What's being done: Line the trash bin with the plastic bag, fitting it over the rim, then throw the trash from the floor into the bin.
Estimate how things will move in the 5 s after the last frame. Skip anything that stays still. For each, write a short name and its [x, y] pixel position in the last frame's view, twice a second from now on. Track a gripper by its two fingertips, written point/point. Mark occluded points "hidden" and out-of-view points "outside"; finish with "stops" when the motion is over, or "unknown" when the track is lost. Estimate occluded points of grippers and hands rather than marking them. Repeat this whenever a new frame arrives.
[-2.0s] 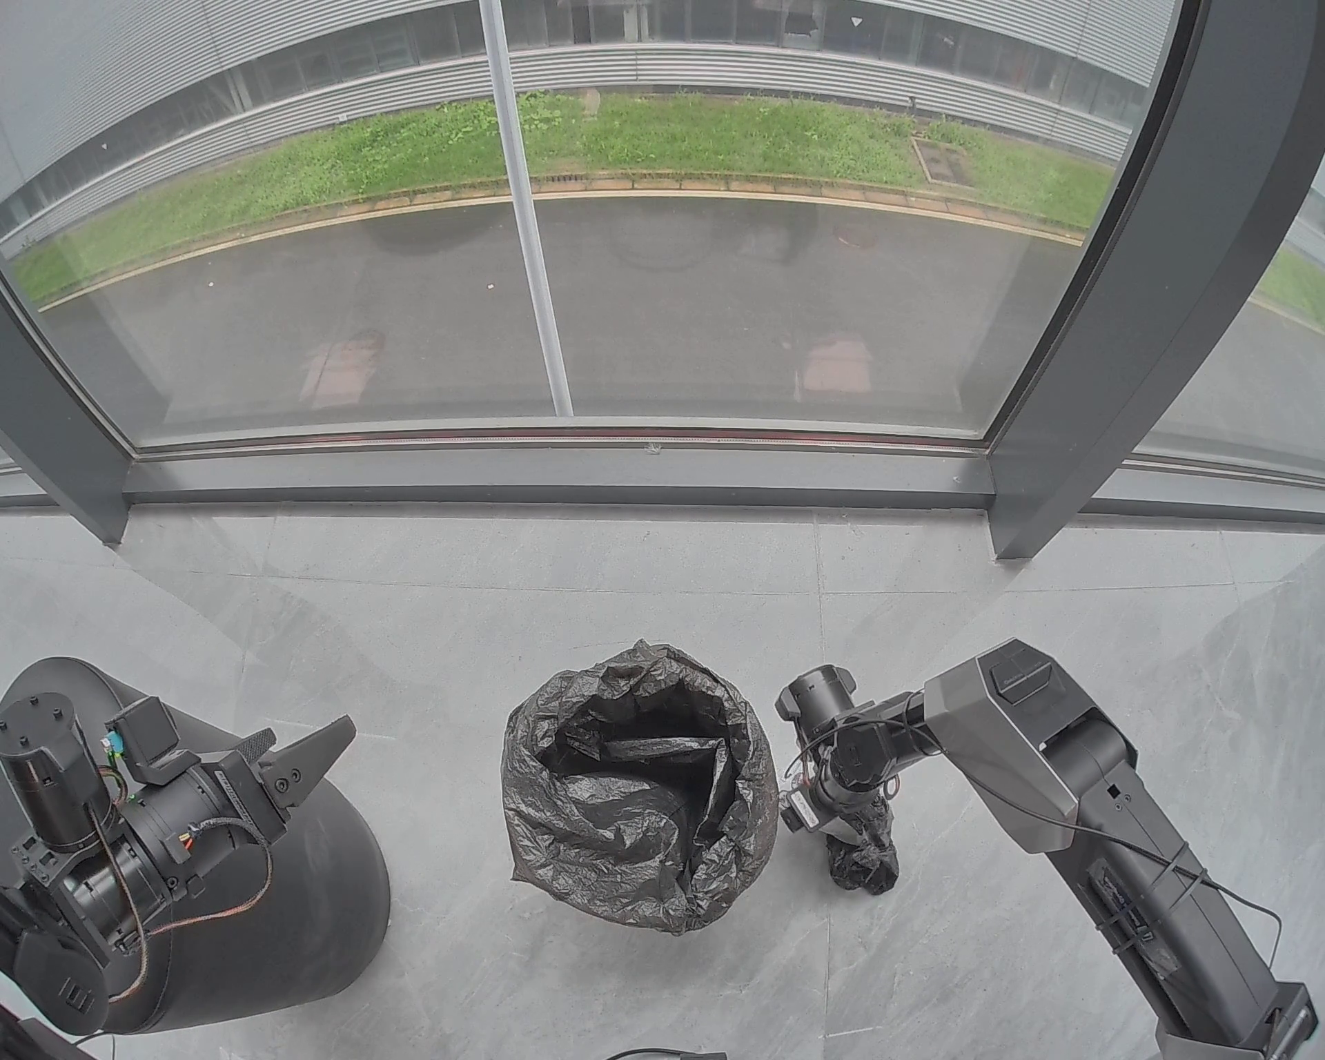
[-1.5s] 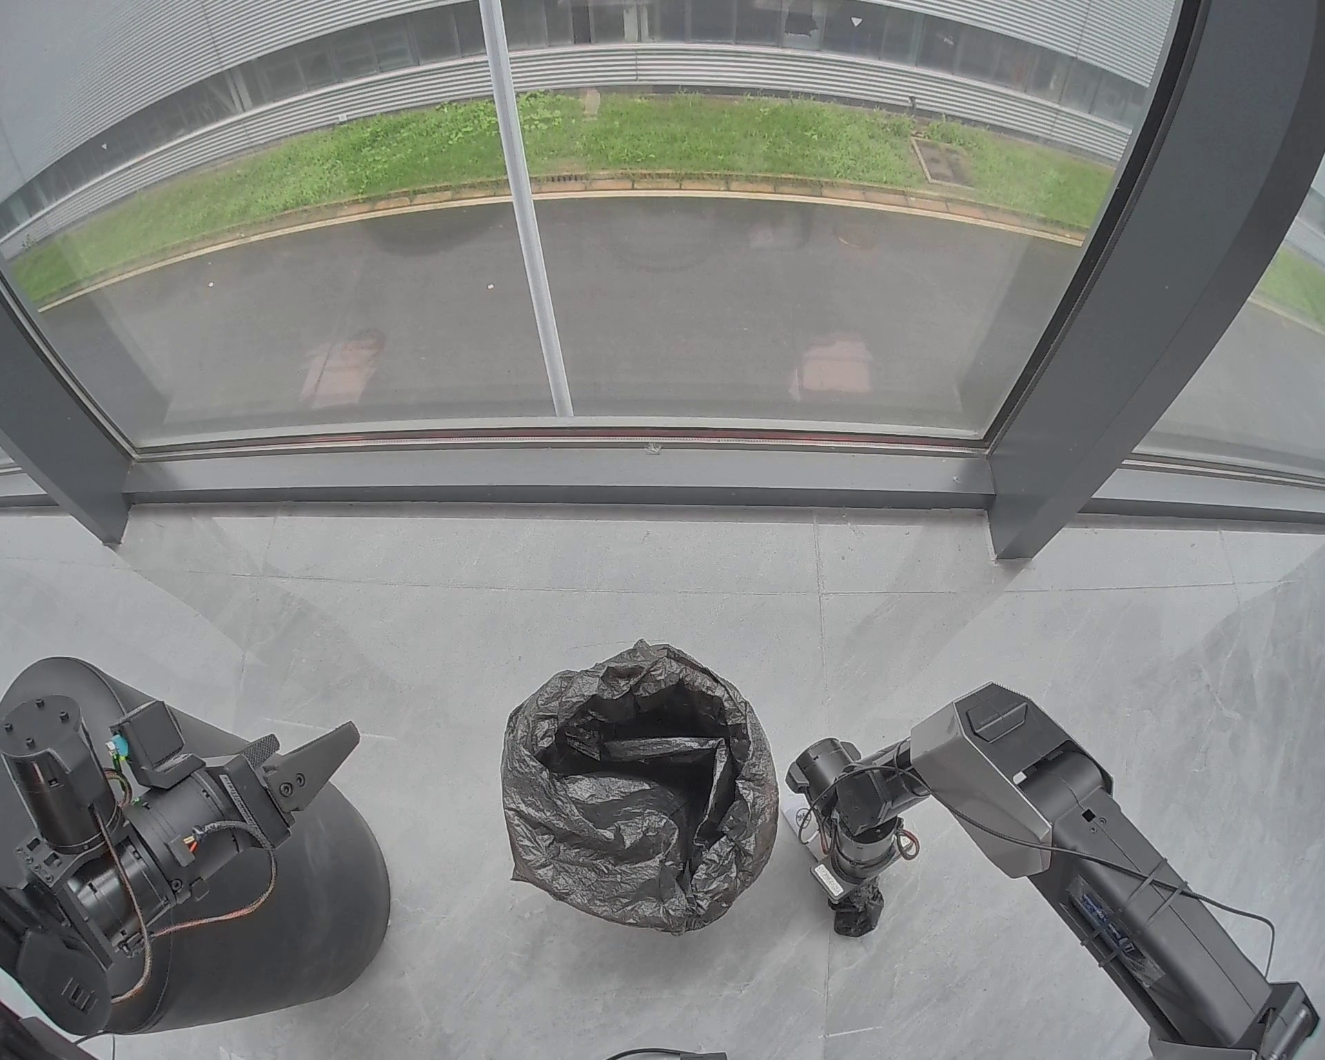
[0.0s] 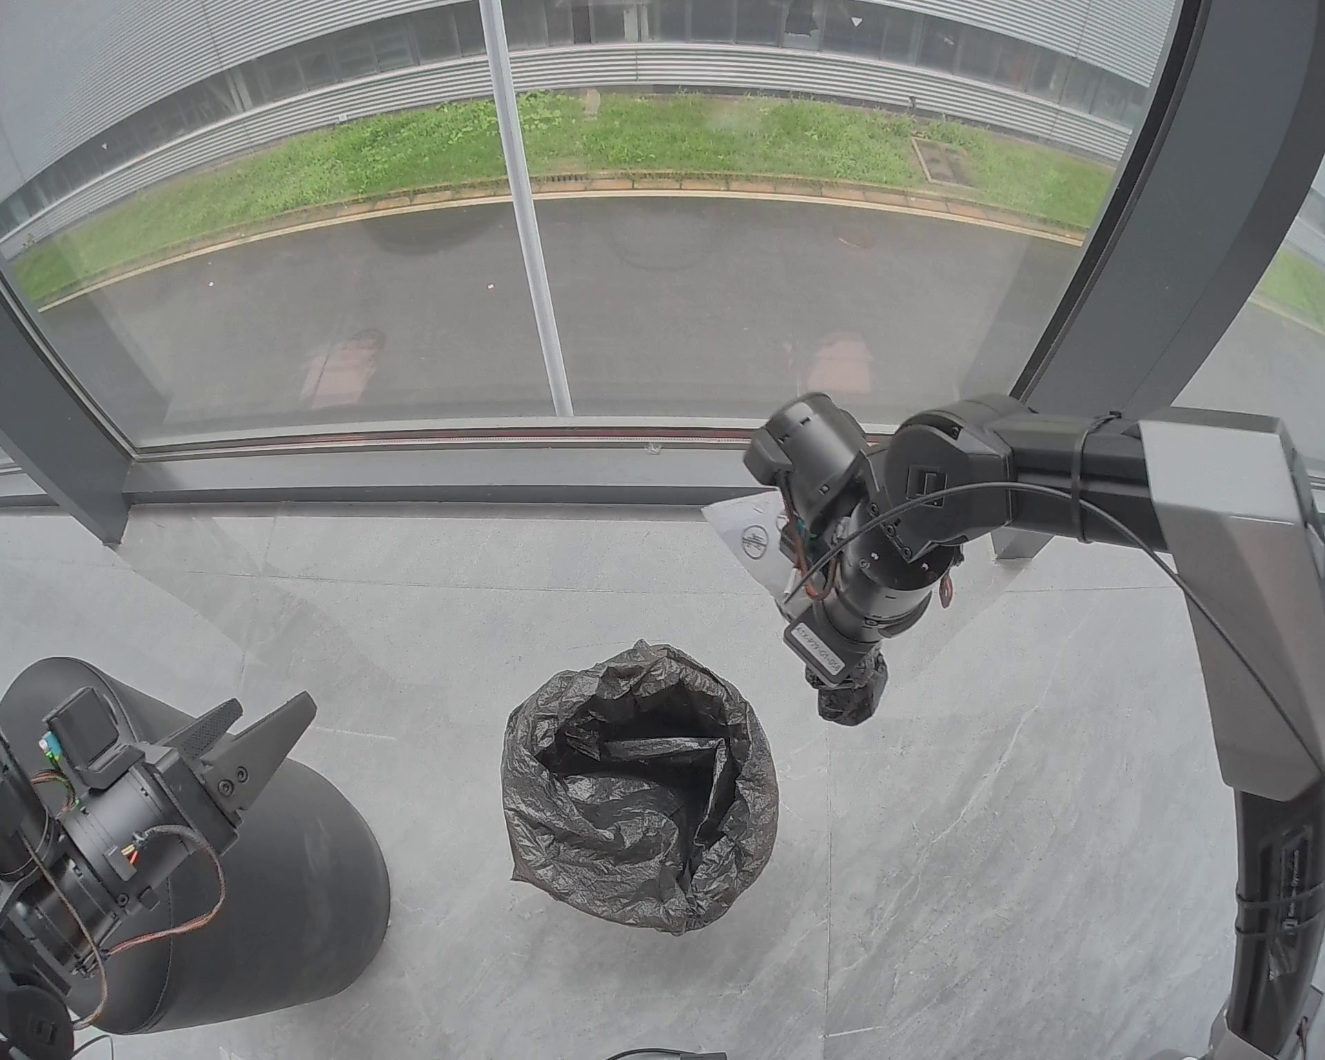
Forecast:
white printed plastic wrapper: [778, 565] [613, 561] [518, 646] [542, 691] hidden hidden hidden hidden hidden hidden hidden
small crumpled black plastic bag: [851, 685] [739, 696] [667, 752] hidden hidden hidden hidden [660, 847] stops
robot's left gripper: [244, 712]/[309, 708] [134, 787]/[201, 799] [12, 849]/[79, 854] [37, 880]/[121, 915] [46, 878]/[151, 946] [41, 881]/[138, 934] [68, 902]/[163, 955] stops
robot's right gripper: [841, 637]/[849, 629] [720, 634]/[730, 622] [611, 684]/[620, 671] [608, 694]/[616, 683] [609, 743]/[616, 732] [637, 746]/[644, 736] [615, 803]/[677, 713] [597, 794]/[662, 706] [619, 752]/[622, 748] [608, 743]/[611, 740] [638, 766]/[641, 763]

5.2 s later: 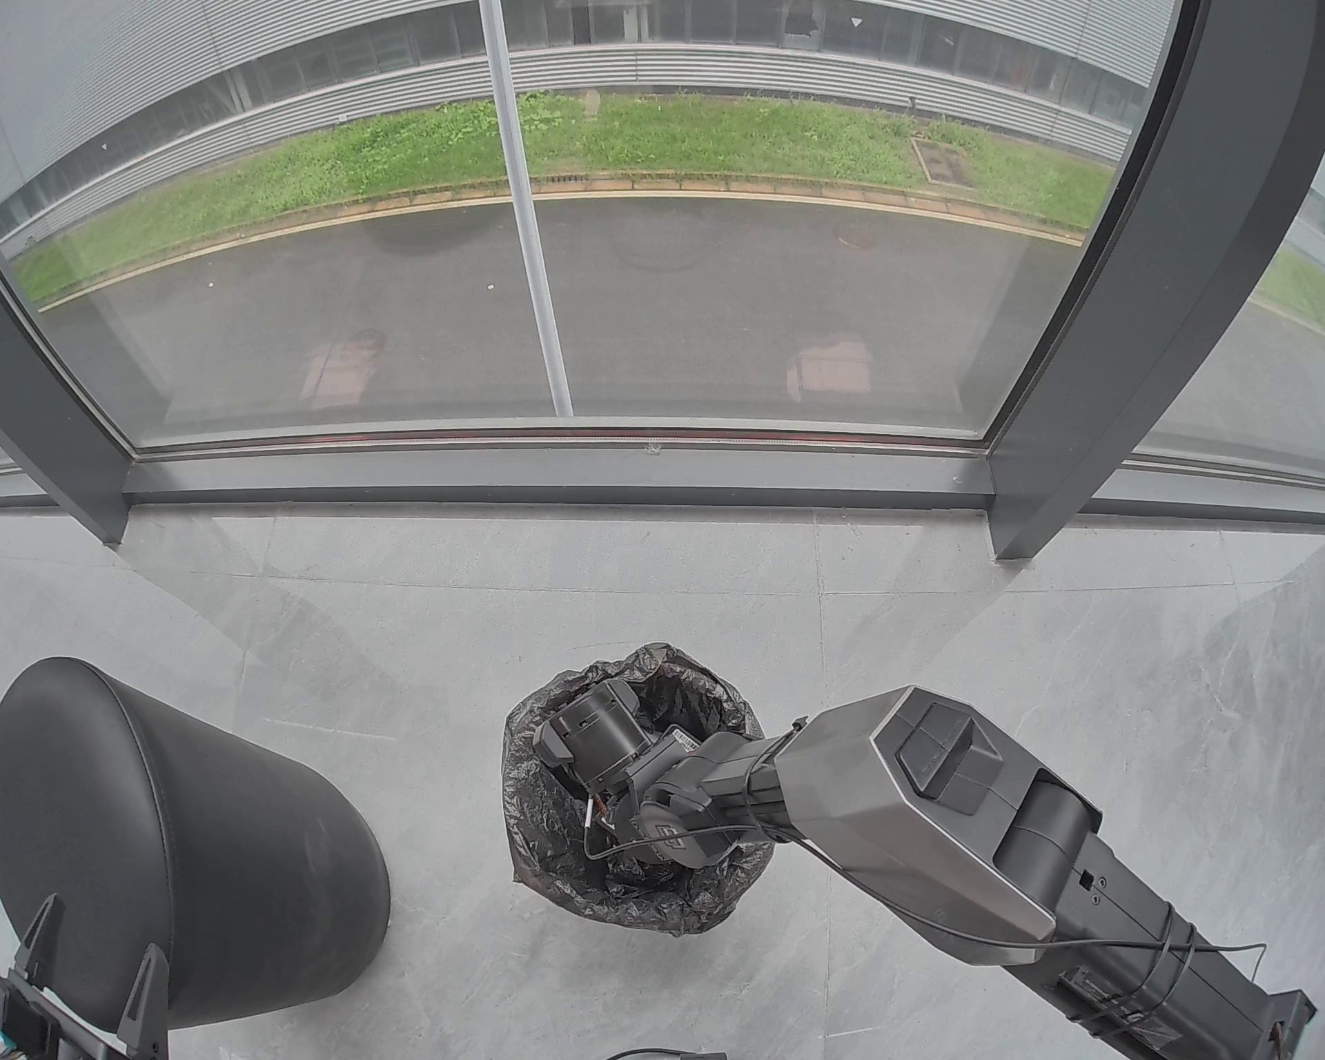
robot's right gripper: [656, 774]/[659, 771] [659, 782]/[662, 779] [625, 746]/[628, 743] [603, 611]/[607, 607] [743, 476]/[748, 471] [1219, 423]/[1222, 418] outside outside outside outside outside

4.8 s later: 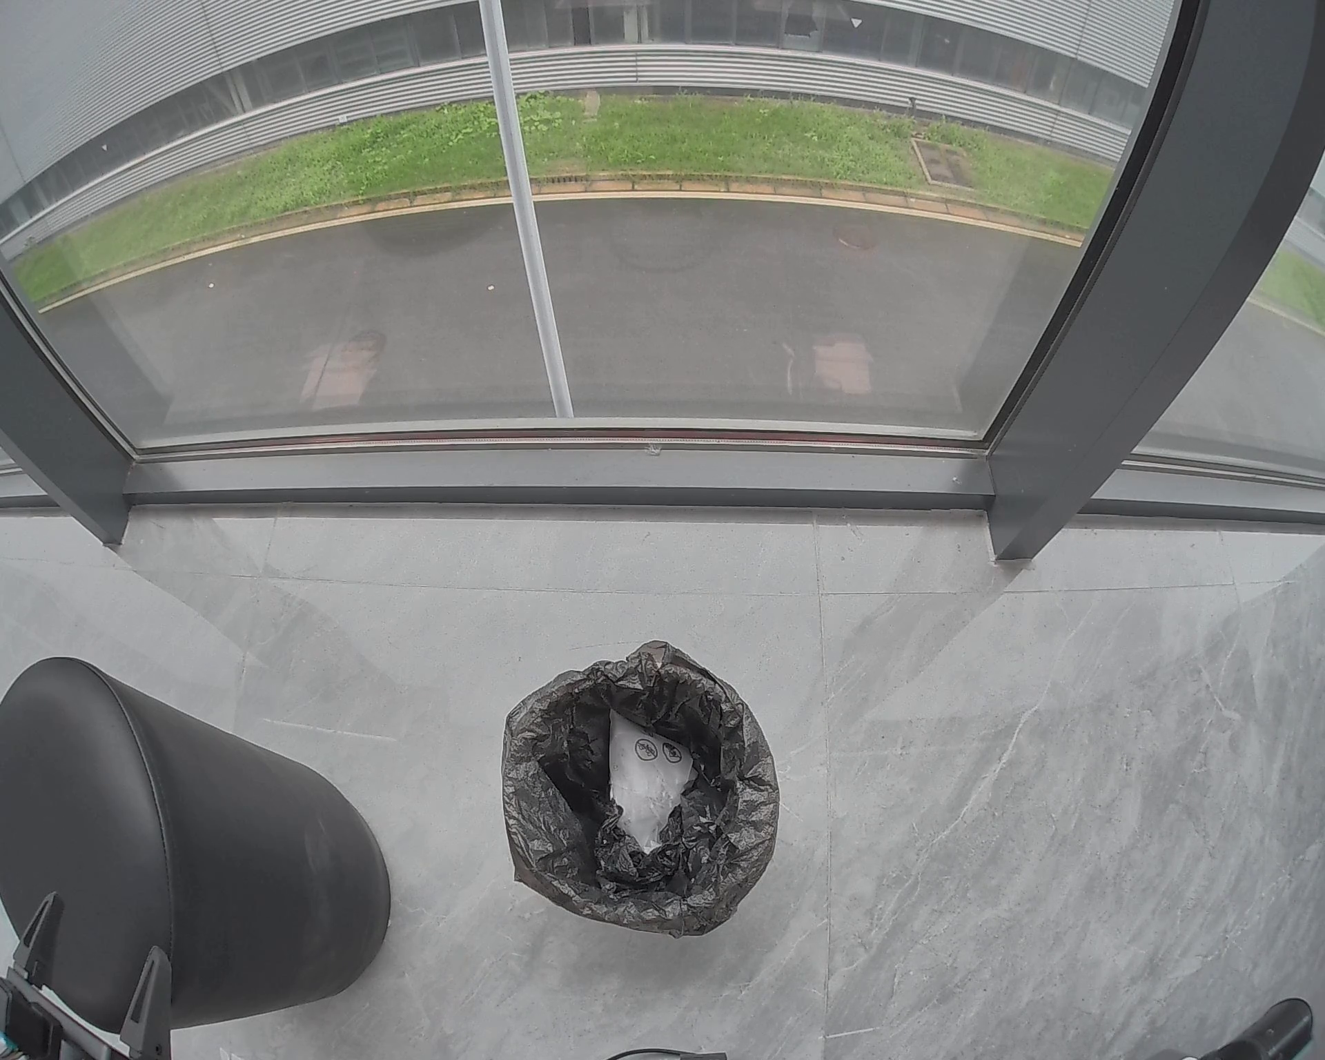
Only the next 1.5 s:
robot's right gripper: outside outside [1309, 842]/[1312, 841] [1301, 849]/[1304, 847]

